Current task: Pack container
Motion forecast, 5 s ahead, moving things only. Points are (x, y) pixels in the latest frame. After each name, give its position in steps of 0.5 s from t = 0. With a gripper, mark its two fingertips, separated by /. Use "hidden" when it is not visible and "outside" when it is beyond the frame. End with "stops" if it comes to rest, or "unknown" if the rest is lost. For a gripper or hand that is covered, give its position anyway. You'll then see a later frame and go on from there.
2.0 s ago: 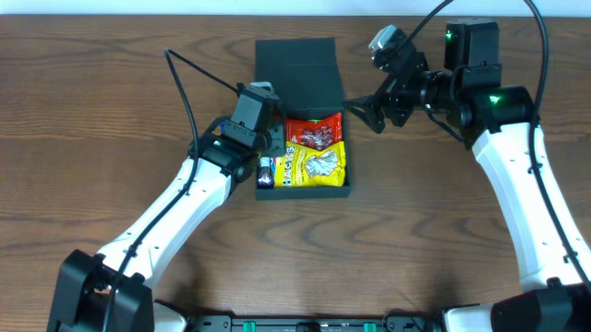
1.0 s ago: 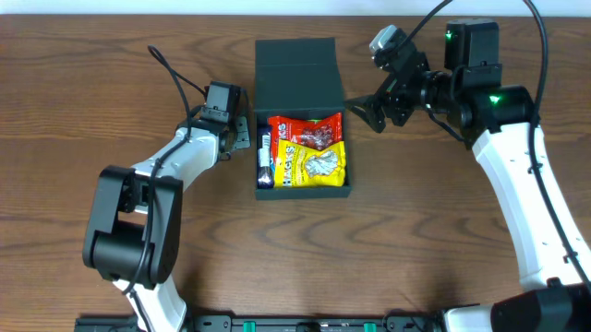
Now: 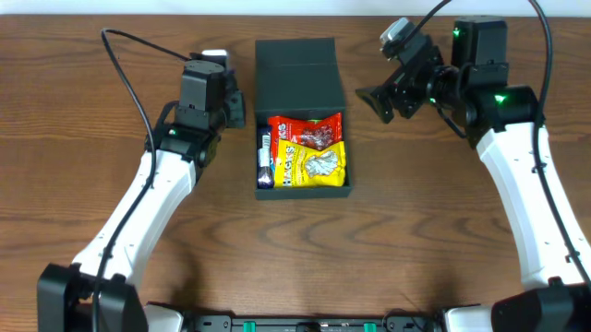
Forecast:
blue Eclipse gum pack: hidden (298, 126) (298, 140) (297, 146) stops
dark green box with hinged lid: (301, 119) (301, 119) (301, 119) (301, 119) (301, 119) (301, 119) (301, 119) (301, 119) (303, 112) (304, 102) (304, 111)
left gripper: (220, 111)/(238, 114) (292, 120)/(287, 139) (296, 116)/(290, 139) (239, 81)/(233, 114) (206, 76)/(202, 99) (228, 75)/(225, 85) (243, 81)/(240, 86) (253, 86)/(251, 90) (259, 65)/(258, 74) (255, 57)/(255, 63) (252, 73)/(251, 80)
right gripper: (356, 93)/(357, 89) (368, 84)/(369, 80) (366, 83)/(368, 80) (371, 78)/(373, 74) (367, 86)/(368, 82) (352, 97)/(352, 93) (345, 95)/(345, 91) (344, 93)/(344, 89) (351, 89)/(351, 81) (352, 95)/(353, 83) (355, 98)/(356, 83)

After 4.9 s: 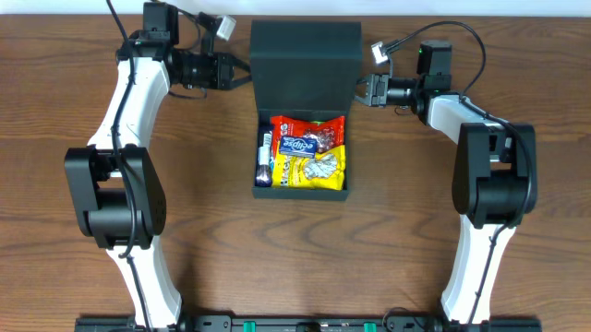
dark green box with hinged lid: (304, 109) (303, 121) (302, 136) (301, 151) stops
left gripper: (252, 70)/(252, 77) (249, 83)/(248, 90) (238, 80)/(237, 86) (226, 78)/(226, 82) (217, 110)/(216, 114) (220, 150)/(219, 155) (224, 172)/(223, 177) (205, 174)/(203, 180) (153, 216)/(151, 222) (158, 203)/(157, 208) (172, 205)/(170, 210)
right gripper: (355, 98)/(356, 83) (356, 101)/(358, 83) (359, 85)/(360, 74) (361, 70)/(362, 65) (375, 66)/(375, 63) (381, 84)/(381, 80) (376, 110)/(376, 106) stops

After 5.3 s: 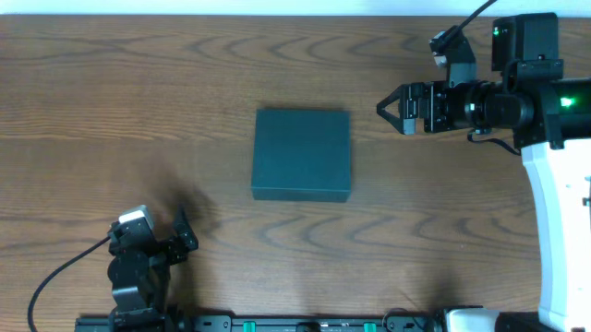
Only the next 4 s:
right gripper: (377, 111)/(377, 106) (377, 111)/(377, 106) (377, 111)/(377, 106) (387, 148)/(387, 143) (383, 221)/(384, 214) (373, 234)/(374, 229) stops

